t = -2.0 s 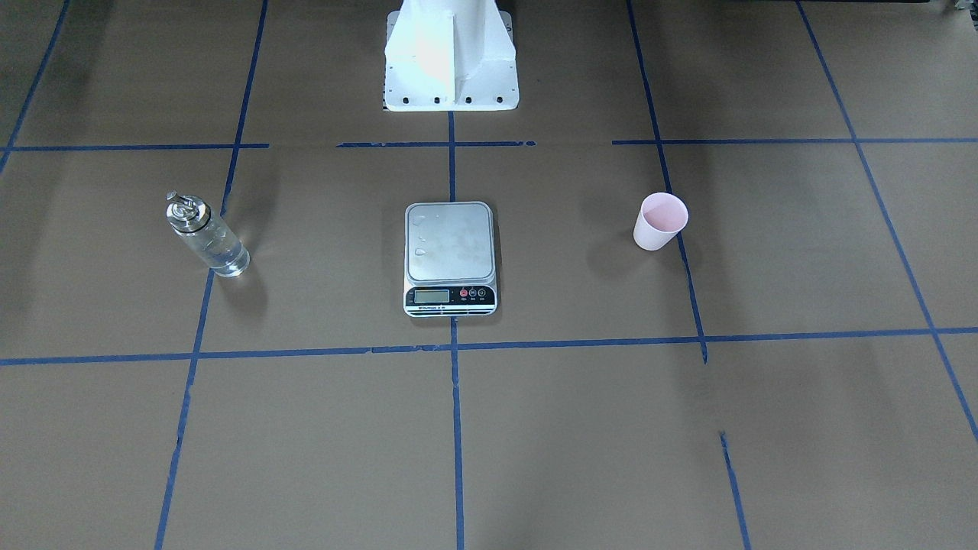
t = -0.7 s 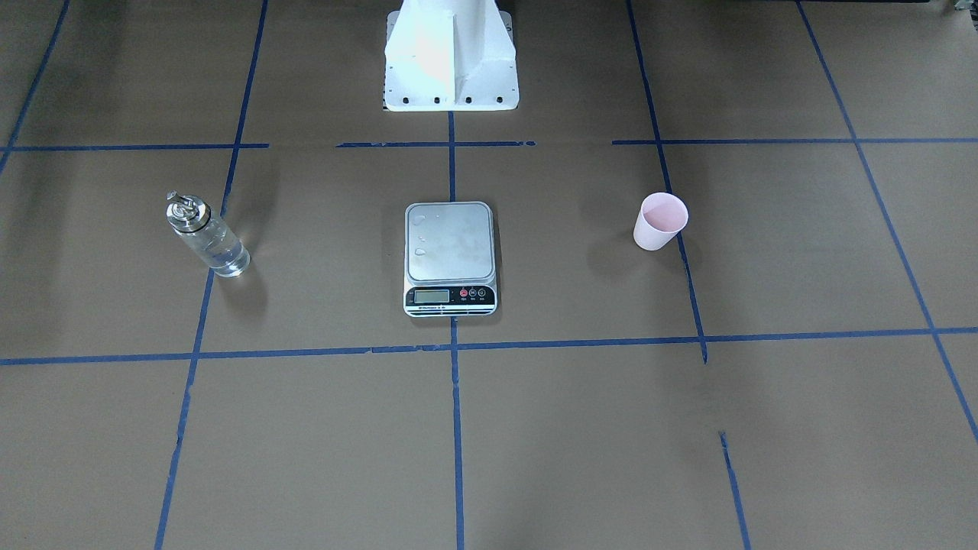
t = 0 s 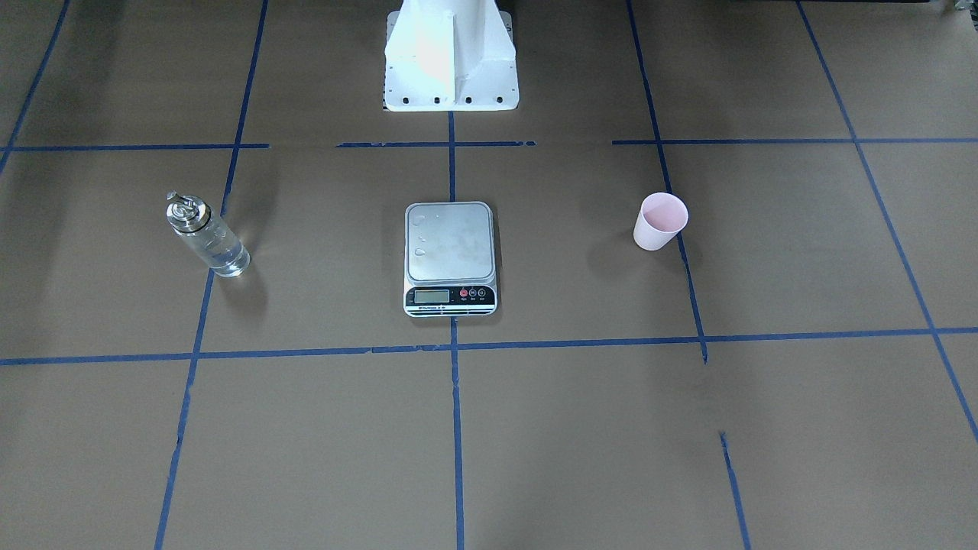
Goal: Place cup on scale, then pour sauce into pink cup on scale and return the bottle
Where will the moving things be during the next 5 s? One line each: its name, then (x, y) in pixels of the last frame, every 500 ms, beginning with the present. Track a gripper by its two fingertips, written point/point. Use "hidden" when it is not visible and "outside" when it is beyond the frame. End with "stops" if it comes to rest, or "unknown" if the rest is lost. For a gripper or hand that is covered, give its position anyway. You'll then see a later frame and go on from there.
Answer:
pink cup: (660, 222) (660, 222) (660, 222) (659, 221) (652, 216) (644, 211) (561, 205) (501, 210) (458, 224) (446, 230) (446, 234)
robot's left gripper: outside (868, 234)/(812, 204) (749, 214)/(700, 208) (713, 211)/(675, 210) (698, 210)/(666, 209) (671, 209)/(669, 209) (586, 204)/(585, 204) (498, 215)/(496, 215) (475, 225)/(473, 225) (464, 236)/(459, 235) (504, 220)/(452, 211)

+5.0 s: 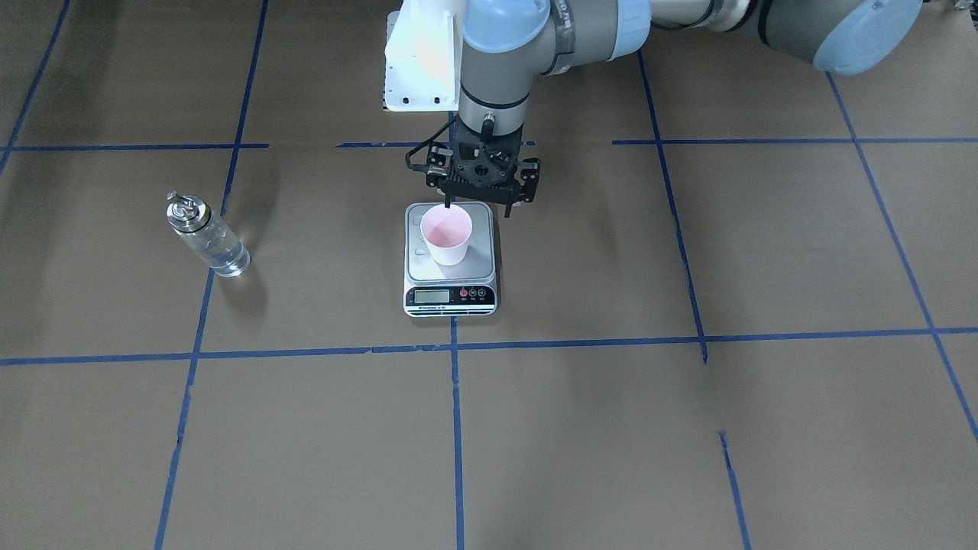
robot's left gripper: (504, 220)/(452, 211) (722, 211)/(647, 193) outside/(970, 215) outside outside outside stops
robot's right gripper: outside outside (24, 191)/outside (161, 159)/(103, 177) (233, 159)/(175, 169) (245, 191)/(189, 197) (250, 219)/(194, 225) (247, 227)/(191, 232) (244, 229)/(186, 234) (239, 235)/(189, 239) (232, 240)/(192, 243)

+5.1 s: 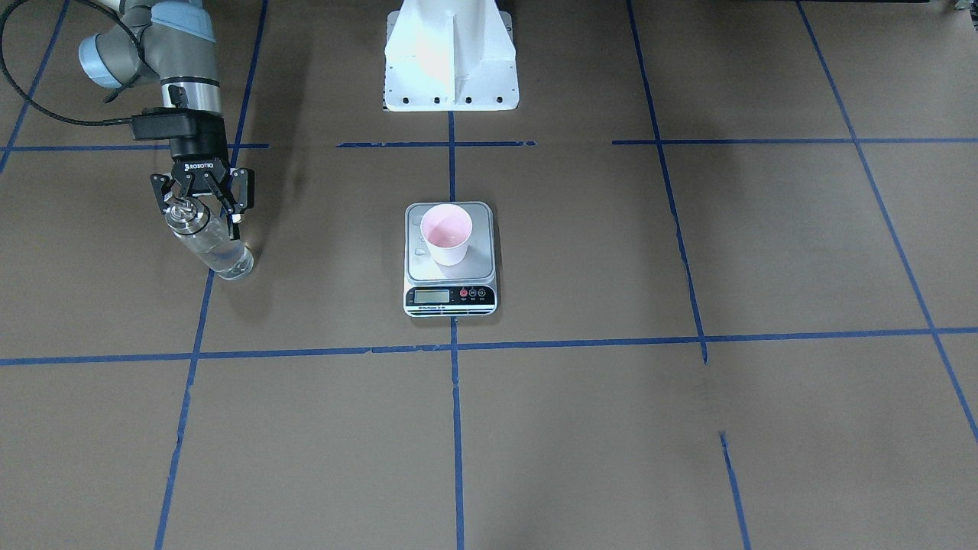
clear glass bottle with metal spout: (211, 240) (215, 235) (219, 229) (242, 228) (274, 228) (285, 230) (296, 233) (303, 231) (309, 227) (315, 224) (319, 221)
robot's right gripper: (231, 240)/(191, 243) (222, 239)/(180, 242) (234, 236)/(188, 238) (260, 226)/(213, 229) (297, 230)/(250, 232) (322, 235)/(276, 230) (316, 236)/(279, 223) (308, 233)/(284, 215) (320, 232)/(305, 211) (324, 231)/(316, 208) (323, 228)/(318, 204)

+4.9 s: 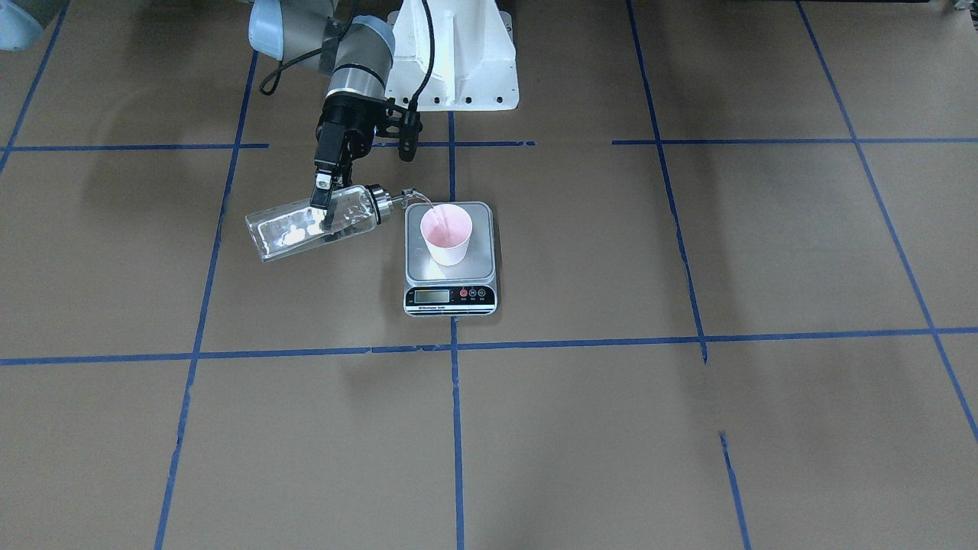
clear glass bottle with metal spout: (319, 222) (319, 221) (319, 220) (320, 220) (322, 216) (324, 213) (331, 201) (340, 189) (316, 192) (268, 209) (247, 221)
robot's right gripper: (323, 229)/(318, 205) (323, 228)/(318, 203) (322, 228)/(318, 203) (323, 227)/(318, 203) (324, 227)/(319, 202) (330, 220)/(319, 195) (350, 216)/(324, 198) (370, 203)/(327, 194) (352, 187)/(301, 186) (293, 213)/(242, 213) (265, 222)/(217, 223)

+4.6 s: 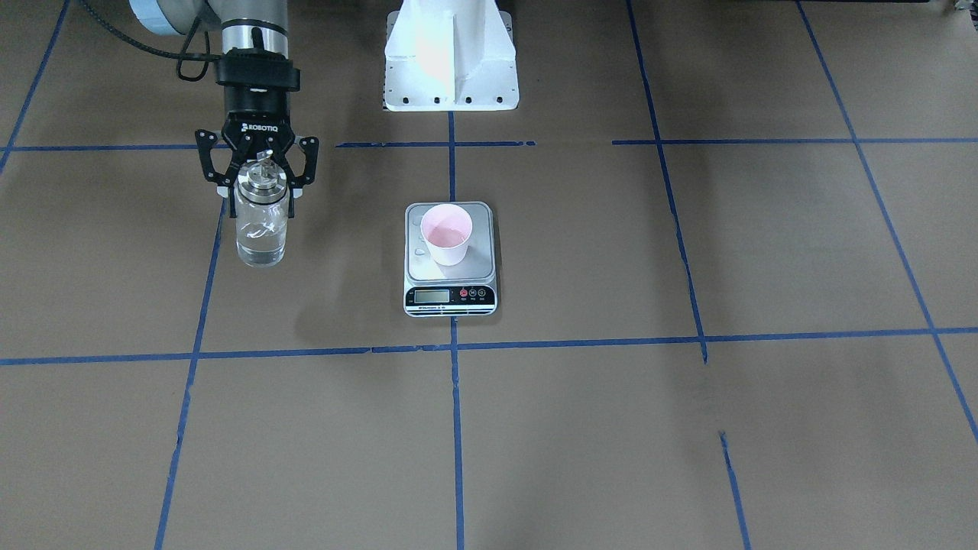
clear glass bottle with metal spout: (261, 211) (244, 223) (227, 235) (213, 246) stops
robot's right gripper: (285, 216)/(235, 215) (261, 224)/(214, 225) (242, 238)/(198, 240) (236, 249)/(193, 249) (232, 253)/(191, 253) (232, 254)/(190, 254) (241, 250)/(181, 249) (250, 245)/(191, 245) (261, 227)/(204, 230) (233, 198)/(173, 203) (172, 217)/(104, 223)

